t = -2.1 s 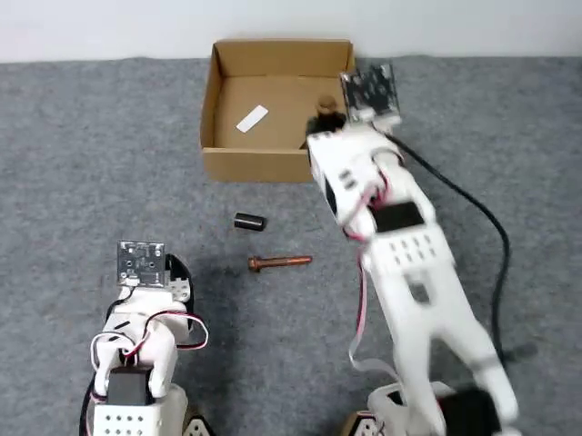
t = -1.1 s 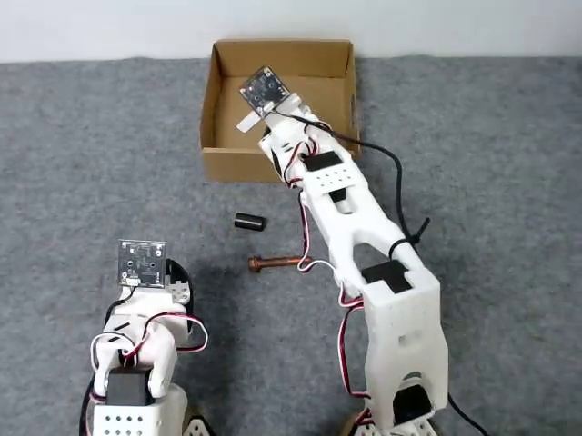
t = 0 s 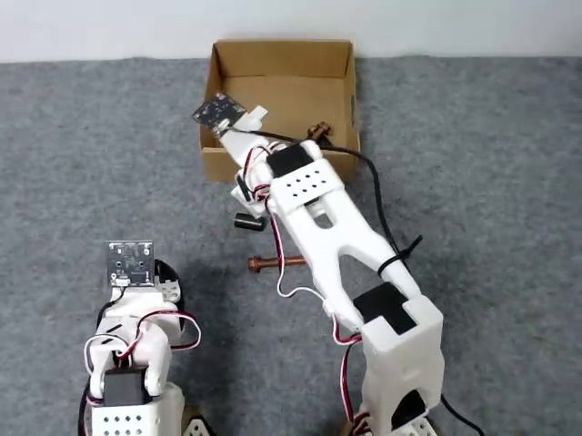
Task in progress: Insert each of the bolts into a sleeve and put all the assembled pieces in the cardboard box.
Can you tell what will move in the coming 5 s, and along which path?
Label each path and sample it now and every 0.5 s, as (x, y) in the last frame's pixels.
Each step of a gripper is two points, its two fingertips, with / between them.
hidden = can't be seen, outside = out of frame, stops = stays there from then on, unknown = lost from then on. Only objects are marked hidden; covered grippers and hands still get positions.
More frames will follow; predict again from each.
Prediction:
black sleeve: (249, 222) hidden hidden hidden (272, 219) (328, 219) (393, 267) (416, 297) (426, 301) (427, 298) hidden
left gripper: (148, 263)/(158, 261) (148, 263)/(158, 261) (148, 263)/(158, 261) (148, 263)/(158, 261) (161, 265)/(171, 262) (175, 271)/(186, 269) (185, 272)/(200, 272) (204, 263)/(218, 262) (255, 243)/(279, 233) (261, 266)/(298, 252) (257, 275)/(290, 263)
right gripper: (251, 202)/(276, 185) (243, 230)/(264, 210) (246, 232)/(257, 214) (248, 226)/(260, 210) (274, 228)/(282, 209) (323, 225)/(333, 207) (387, 272)/(398, 254) (411, 301)/(423, 284) (421, 306)/(433, 290) (424, 303)/(436, 287) (425, 299)/(436, 282)

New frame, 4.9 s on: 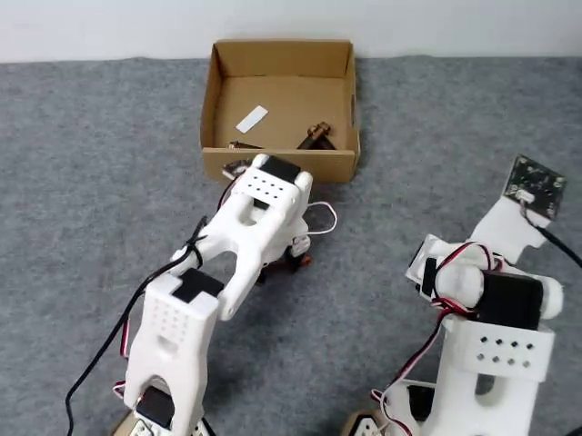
black sleeve: hidden hidden hidden hidden hidden hidden (408, 295) (403, 280) (338, 279) (295, 284) (282, 283)
copper bolt: (279, 263) (276, 224) (276, 226) (272, 230) (254, 243) (261, 217) (253, 223) (248, 225) (244, 222) (251, 240) (255, 253)
left gripper: (260, 282)/(294, 271) (244, 250)/(276, 233) (249, 245)/(279, 229) (251, 241)/(277, 228) (237, 242)/(251, 235) (248, 206)/(261, 202) (243, 199)/(258, 196) (237, 211)/(254, 209) (227, 209)/(247, 207) (230, 227)/(254, 226) (235, 241)/(259, 241)
right gripper: (425, 299)/(436, 282) (425, 299)/(436, 282) (425, 299)/(436, 282) (425, 299)/(436, 282) (425, 299)/(436, 282) (402, 282)/(421, 282) (397, 288)/(420, 290) (391, 275)/(414, 274) (326, 279)/(348, 271) (284, 288)/(306, 274) (272, 288)/(293, 270)

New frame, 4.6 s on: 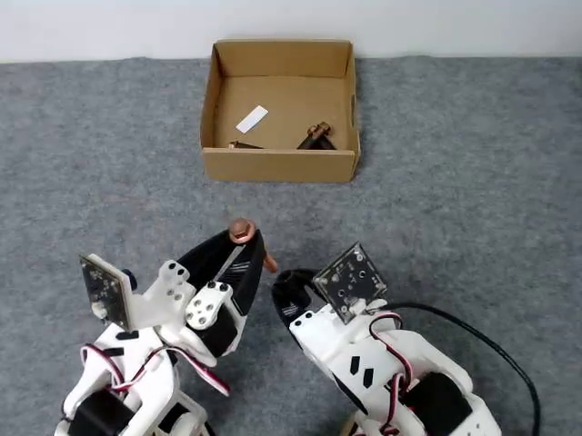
black sleeve: (288, 285) (281, 282) (274, 279) (271, 277) (294, 260) (321, 193) (314, 127) (296, 100) hidden hidden hidden
copper bolt: (253, 244) (256, 255) (259, 265) (267, 273) (295, 257) (321, 190) (315, 124) (296, 97) hidden hidden hidden
left gripper: (232, 232)/(256, 232) (236, 243)/(260, 244) (240, 254)/(264, 256) (245, 261)/(280, 270) (214, 250)/(247, 255) (169, 260)/(184, 259) (155, 276)/(165, 274) stops
right gripper: (277, 290)/(299, 274) (271, 288)/(291, 269) (265, 286)/(283, 265) (262, 284)/(280, 259) (283, 263)/(305, 243) (308, 193)/(332, 184) (301, 127)/(325, 123) (285, 101)/(306, 95) (292, 128)/(314, 121) (297, 129)/(322, 122) (320, 155)/(344, 148)

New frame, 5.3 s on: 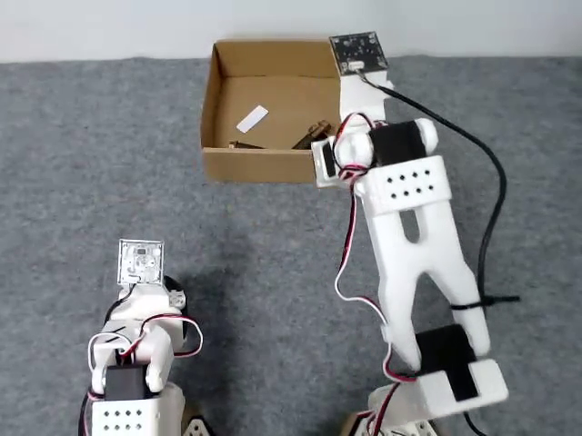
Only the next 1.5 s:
right gripper: (333, 170)/(357, 163) (352, 207)/(374, 202) (372, 243)/(391, 240) (391, 280)/(408, 279)

